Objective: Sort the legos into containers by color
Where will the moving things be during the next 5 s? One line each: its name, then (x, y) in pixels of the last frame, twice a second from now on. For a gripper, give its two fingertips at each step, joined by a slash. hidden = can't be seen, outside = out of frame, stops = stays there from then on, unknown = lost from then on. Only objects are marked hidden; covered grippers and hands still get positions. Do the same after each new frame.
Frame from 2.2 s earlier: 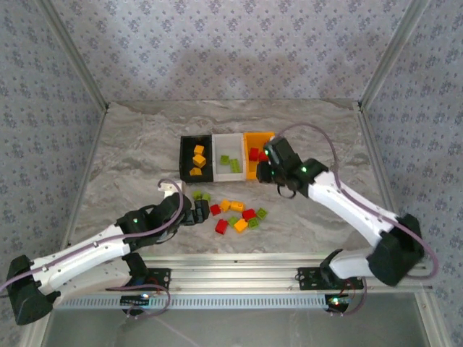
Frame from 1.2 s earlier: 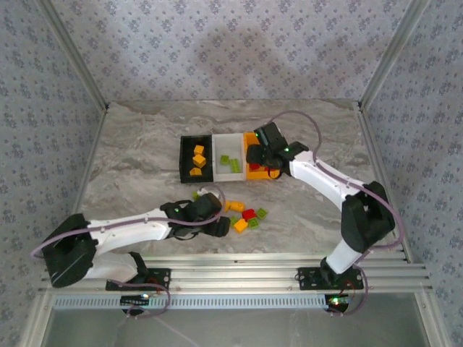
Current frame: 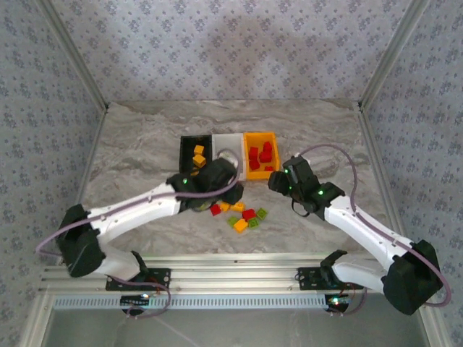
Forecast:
orange lego brick: (225, 205) (225, 205) (225, 205) (225, 205) (225, 206) (226, 211) (226, 215) (227, 219) stops
robot's left gripper: (231, 188)/(239, 190) (257, 154)/(267, 156) (251, 148)/(275, 153) (194, 197)/(219, 201) (167, 210)/(192, 207) (164, 211)/(189, 208) (164, 212)/(188, 208) (163, 213)/(187, 209) stops
robot's right gripper: (274, 179)/(290, 184) (278, 189)/(294, 194) (273, 193)/(290, 198) (235, 204)/(252, 200) (225, 201)/(240, 196) (226, 211)/(240, 206) (228, 208)/(243, 204) (234, 208)/(244, 204) (238, 209)/(251, 206) (240, 205)/(247, 203) (192, 153)/(200, 152)

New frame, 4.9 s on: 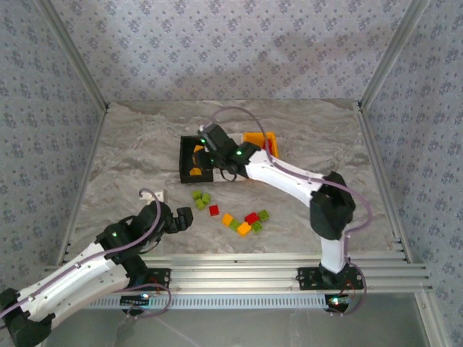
orange lego brick: (227, 219) (227, 219) (227, 219) (227, 219) (227, 219) hidden hidden hidden hidden hidden (205, 163)
robot's left gripper: (163, 216)/(188, 211) (162, 217)/(187, 213) (171, 218)/(195, 215) (215, 210)/(236, 213) (222, 212)/(238, 210) (209, 219)/(223, 219) (201, 222)/(220, 227) (209, 222)/(222, 228) (211, 209)/(218, 211) (194, 159)/(202, 158) (192, 149)/(216, 147)
robot's right gripper: (200, 158)/(208, 156) (183, 150)/(197, 146) (207, 158)/(223, 156) (249, 183)/(265, 183) (263, 179)/(280, 181) (267, 180)/(284, 182) (267, 180)/(284, 182) (269, 180)/(286, 182) (270, 179)/(287, 181) (271, 180)/(288, 184) (268, 188)/(286, 191)

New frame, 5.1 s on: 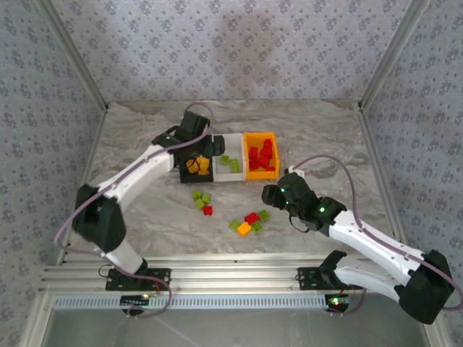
green lego brick: (263, 215) (263, 215) (270, 212) (274, 210) hidden hidden (236, 164) (236, 164) hidden hidden hidden
robot's left gripper: (193, 147)/(219, 145) (198, 202)/(223, 204) (190, 205)/(214, 204) (185, 206)/(209, 204) (177, 210)/(202, 207) (168, 216)/(192, 211) (168, 217)/(192, 212) (186, 215)/(206, 213) (203, 211)/(216, 211) (207, 214)/(213, 214) (249, 170)/(256, 170)
robot's right gripper: (267, 191)/(284, 194) (263, 210)/(280, 212) (275, 208)/(289, 210) (270, 207)/(287, 209) (266, 203)/(274, 203) (221, 156)/(228, 155) (221, 149)/(237, 149) (230, 163)/(247, 164) (248, 176)/(265, 177) (257, 177)/(275, 180) (274, 189)/(291, 194)

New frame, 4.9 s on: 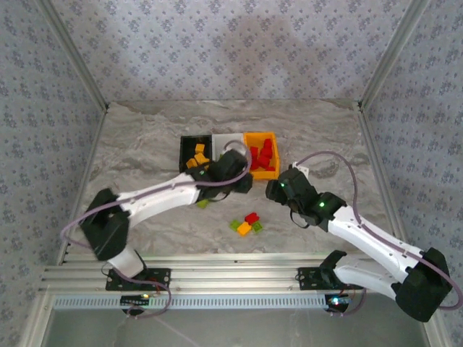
red lego brick: (251, 218) (251, 218) (251, 218) hidden (263, 218) hidden hidden hidden (263, 158) hidden (264, 158)
robot's left gripper: (241, 180)/(248, 180) (257, 153)/(265, 153) (247, 150)/(271, 152) (202, 198)/(226, 199) (185, 208)/(209, 205) (181, 209)/(205, 206) (178, 212)/(202, 209) (177, 213)/(201, 209) (178, 214)/(202, 211) (185, 209)/(207, 206) (192, 204)/(208, 205)
robot's right gripper: (271, 186)/(289, 191) (277, 194)/(294, 199) (267, 197)/(284, 200) (249, 215)/(266, 214) (260, 212)/(276, 212) (256, 214)/(273, 213) (258, 207)/(268, 207) (252, 156)/(262, 157) (250, 144)/(266, 147) (255, 164)/(272, 167) (265, 169)/(282, 173)

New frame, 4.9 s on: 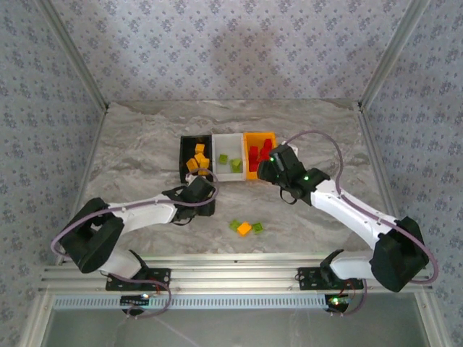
robot's left gripper: (192, 203)/(209, 204) (197, 202)/(207, 203) (198, 204)/(206, 206) (224, 156)/(232, 157) (224, 149)/(238, 149) (214, 165)/(240, 168) (184, 202)/(209, 201) (178, 204)/(203, 201) (174, 205)/(199, 202) (171, 208)/(196, 204) (169, 211)/(194, 207)
robot's right gripper: (263, 168)/(281, 173) (266, 168)/(283, 173) (267, 169)/(284, 174) (269, 175)/(286, 180) (264, 189)/(281, 193) (251, 215)/(266, 214) (247, 227)/(261, 225) (251, 224)/(266, 220) (249, 232)/(265, 227) (252, 226)/(259, 223) (236, 177)/(243, 176)

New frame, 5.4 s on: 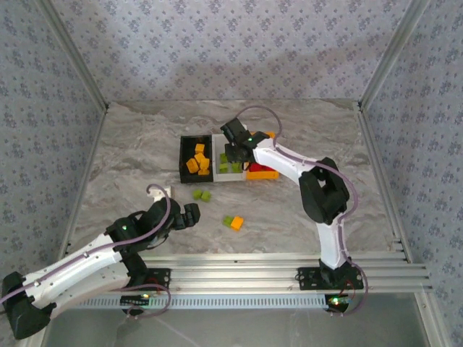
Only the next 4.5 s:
green lego brick: (205, 196) (205, 196) (205, 196) (205, 196) hidden hidden hidden hidden (224, 150) (224, 150)
robot's left gripper: (170, 213)/(194, 208) (169, 215)/(193, 210) (171, 208)/(196, 205) (190, 201)/(211, 201) (200, 192)/(213, 193) (200, 202)/(206, 202) (211, 177)/(216, 177) (224, 150)/(235, 150) (216, 167)/(239, 170) (224, 216)/(242, 224)
robot's right gripper: (233, 154)/(240, 154) (230, 152)/(246, 151) (234, 172)/(252, 169) (256, 202)/(273, 202) (258, 199)/(275, 199) (259, 198)/(277, 199) (262, 200)/(280, 201) (265, 200)/(283, 202) (267, 201)/(285, 203) (270, 202)/(288, 205)

